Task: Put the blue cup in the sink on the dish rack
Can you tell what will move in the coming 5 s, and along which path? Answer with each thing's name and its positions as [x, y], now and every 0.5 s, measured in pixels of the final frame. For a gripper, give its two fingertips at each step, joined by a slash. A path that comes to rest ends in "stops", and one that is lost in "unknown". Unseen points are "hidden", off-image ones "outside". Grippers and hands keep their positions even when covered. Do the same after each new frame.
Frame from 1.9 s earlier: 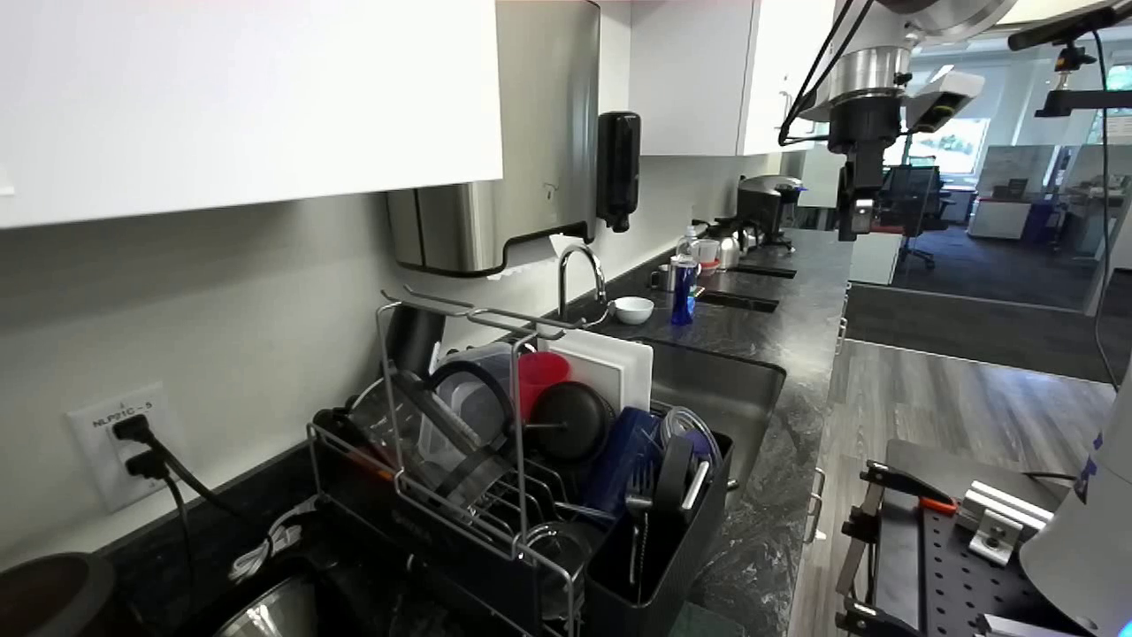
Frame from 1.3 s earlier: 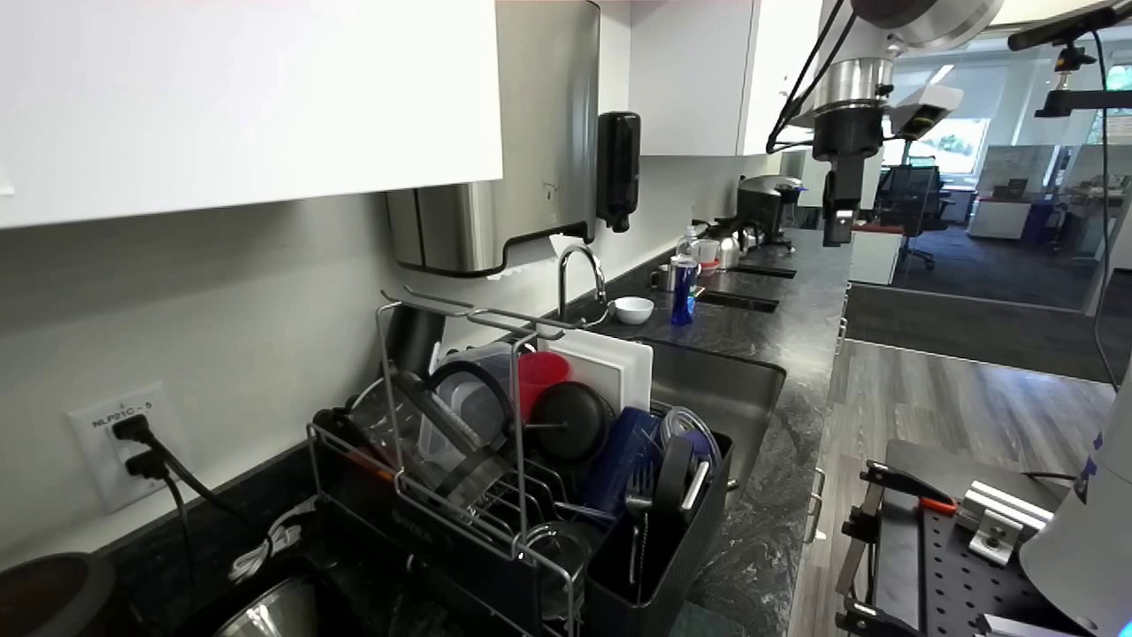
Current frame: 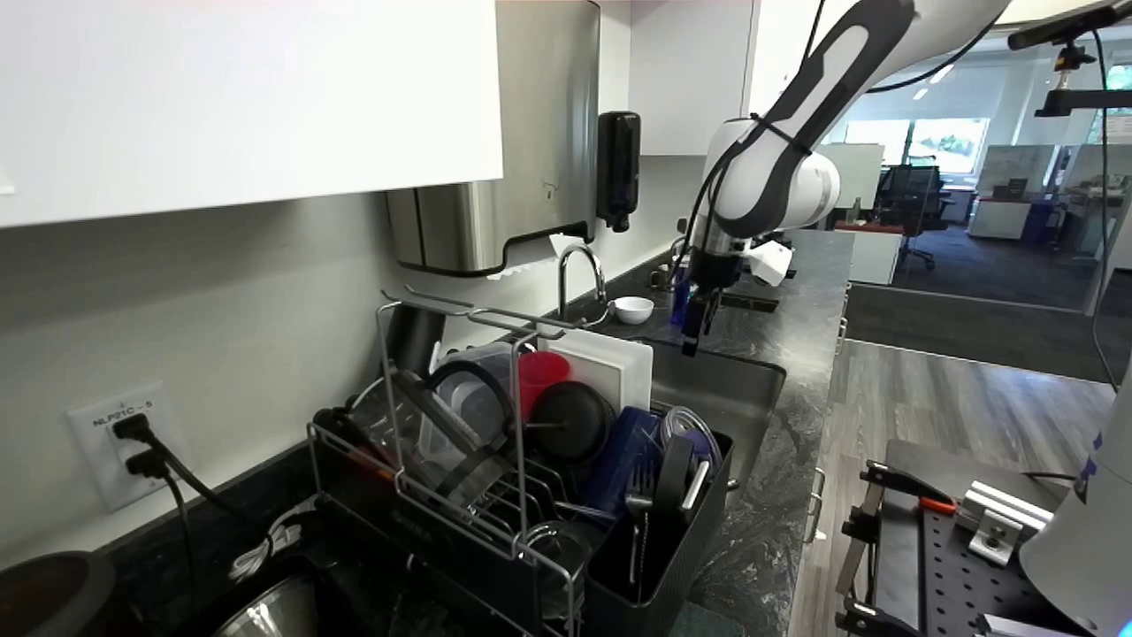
gripper: [700, 333]/[689, 354] [693, 337]/[681, 358] [692, 337]/[680, 358] [654, 337]/[643, 358] [643, 346]/[630, 365] [632, 359]/[619, 377] [638, 372]/[625, 390] [639, 384]/[625, 402] [627, 393]/[612, 411] [620, 399]/[605, 417] [617, 399]/[603, 417]

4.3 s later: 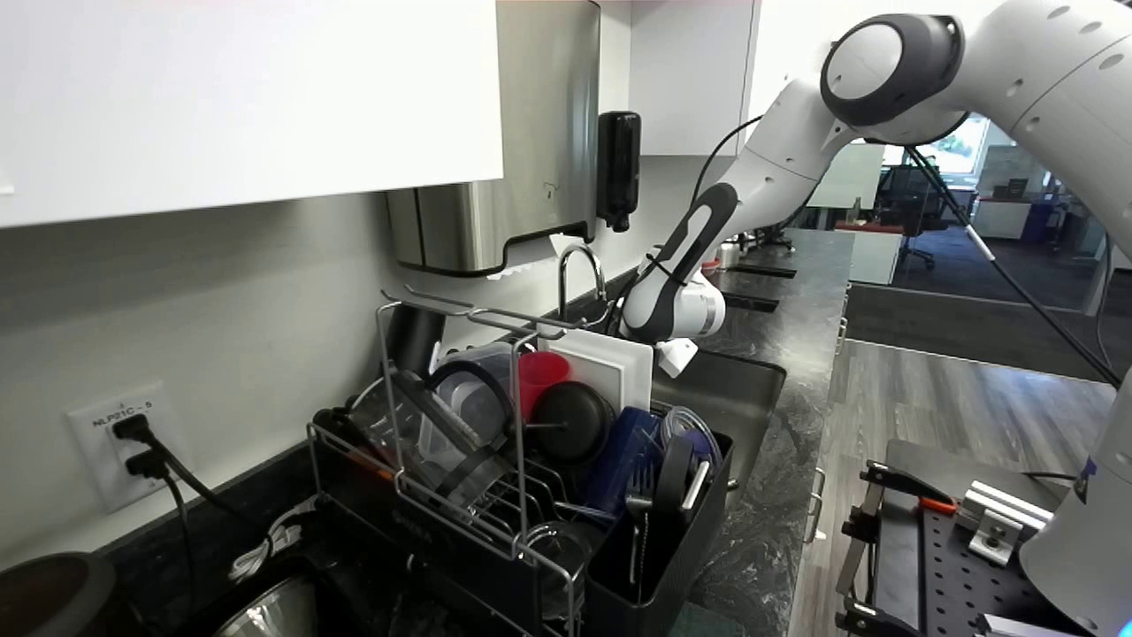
gripper: [621, 398]/[606, 416] [618, 398]/[604, 416] [616, 400]/[603, 419] [624, 400]/[611, 419] [637, 408]/[627, 428] [648, 407]/[639, 428] [654, 409]/[646, 430] [663, 412]/[656, 433] [673, 413]/[665, 434] [681, 412]/[673, 433] [685, 409]/[674, 429]

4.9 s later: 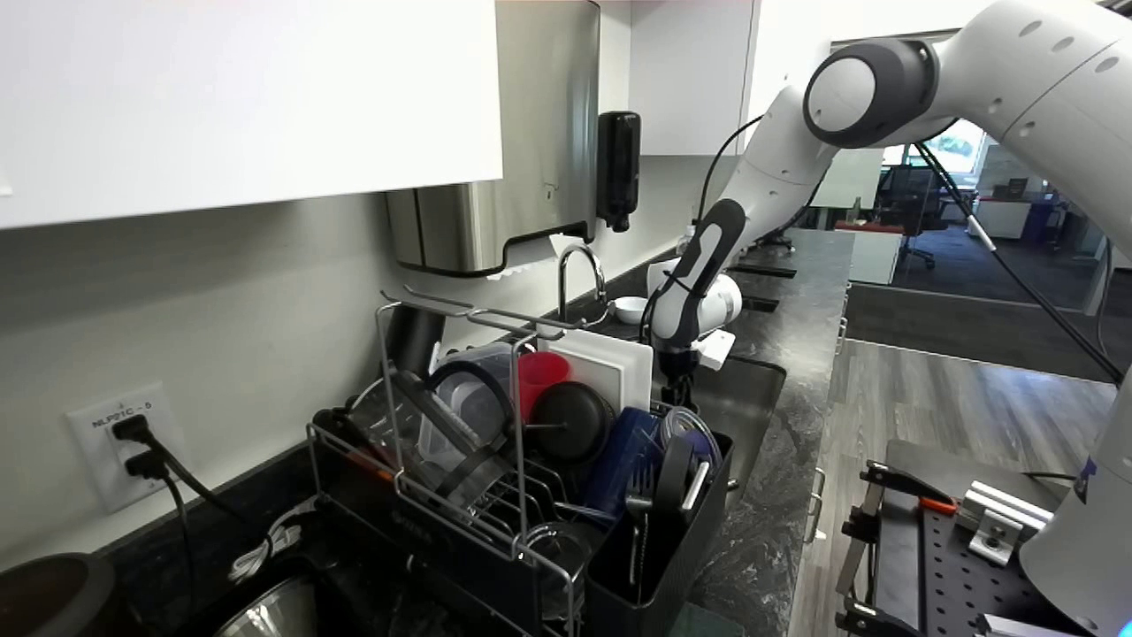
gripper: [686, 409]/[676, 429] [678, 407]/[666, 428] [672, 406]/[656, 427] [671, 406]/[655, 427] [671, 406]/[655, 427] [672, 404]/[656, 425] [674, 406]/[658, 426] [675, 413]/[659, 434] [673, 414]/[658, 434] [668, 423]/[661, 432] [665, 426]/[664, 428]

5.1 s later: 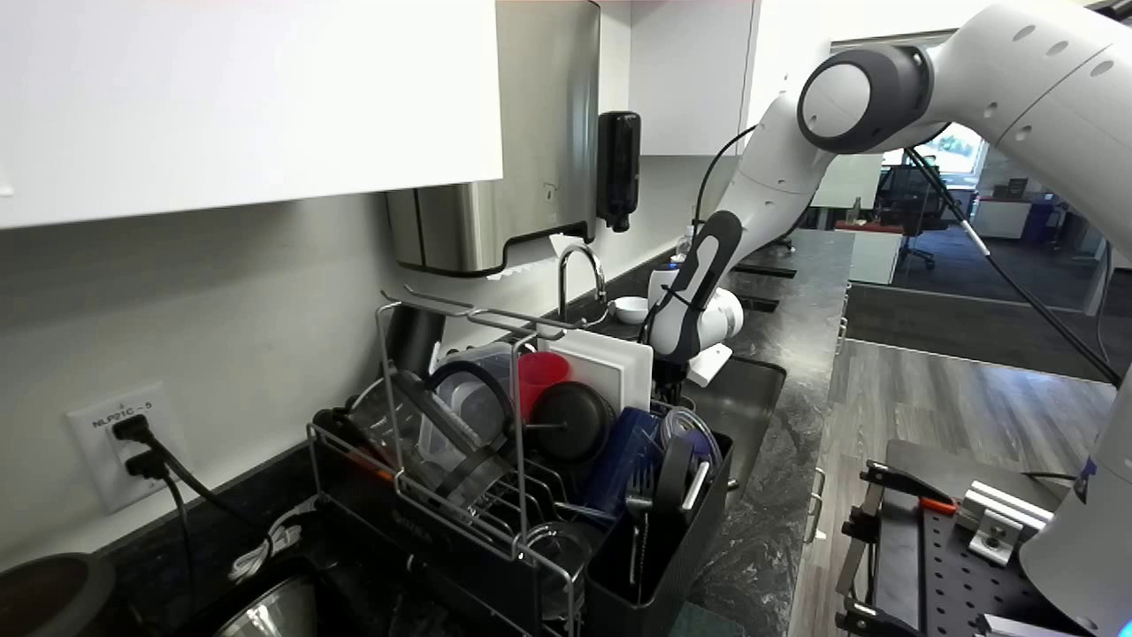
dark blue cup with handle: [676, 437] [676, 436] [677, 416] [680, 404] [684, 394] [695, 391] stops
gripper: [666, 426]/[664, 428] [668, 424]/[667, 425] [671, 413]/[670, 414] [673, 405]/[672, 406] [679, 392]/[678, 394] [694, 387]/[694, 388] [703, 382]/[704, 383] stops

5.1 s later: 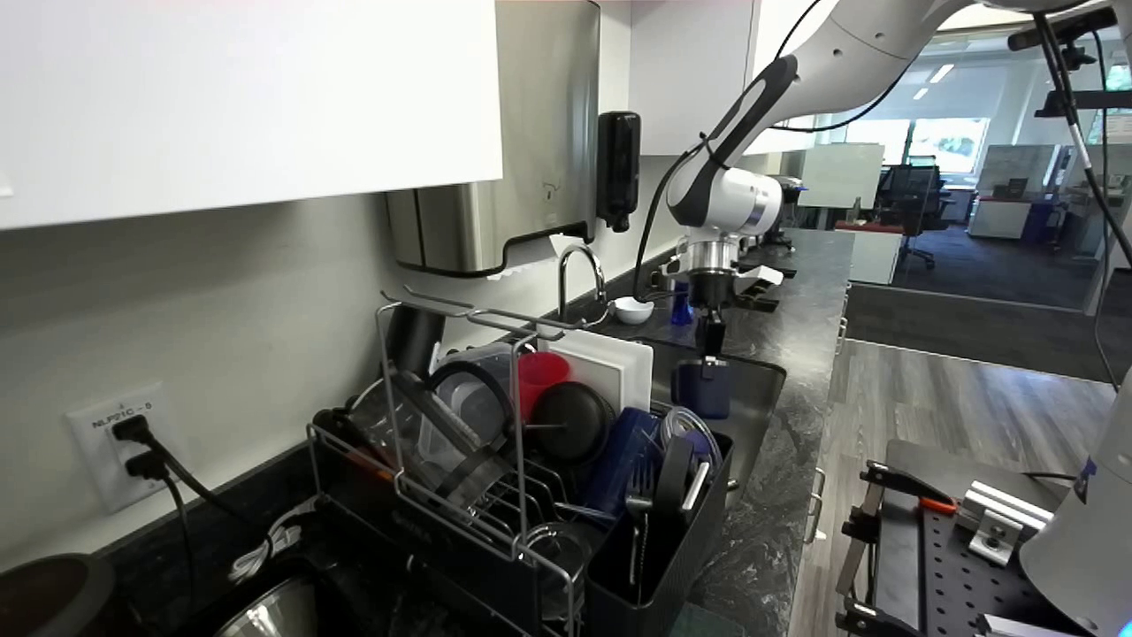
dark blue cup with handle: [702, 389] [717, 371] [722, 358] [727, 345] [729, 334] [721, 332] [717, 332] [730, 340] [738, 354] stops
gripper: [708, 380]/[708, 380] [725, 361]/[726, 360] [753, 333]/[756, 332] [769, 315]/[773, 314] [748, 314]/[752, 312] [715, 307]/[718, 305] [740, 308]/[744, 305] [754, 313]/[758, 311] [760, 330]/[764, 327] stops

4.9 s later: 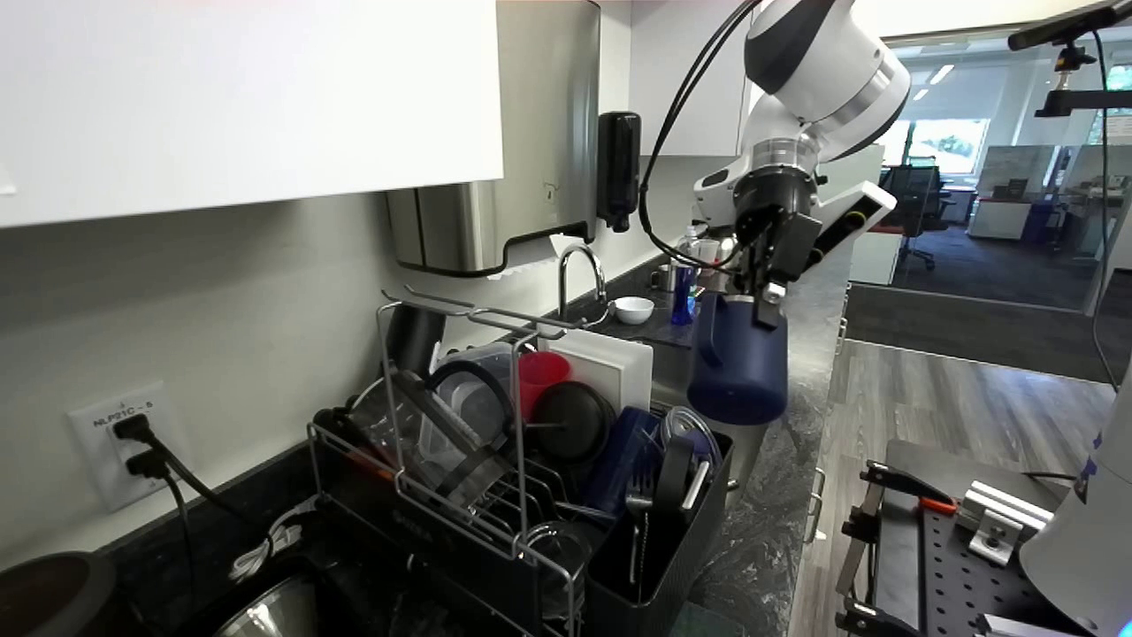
dark blue cup with handle: [738, 359] [742, 372] [696, 363] [667, 370] [666, 376] [669, 379] [671, 379] [674, 381] [674, 379] [654, 363] [653, 366]
gripper: [759, 333]/[763, 330] [766, 345]/[770, 342] [727, 334]/[733, 331] [688, 345]/[692, 342] [693, 353]/[696, 350] [694, 351]/[698, 349] [695, 353]/[699, 350] [703, 354]/[708, 351] [704, 351]/[709, 348] [679, 329]/[682, 325] [676, 337]/[679, 333]

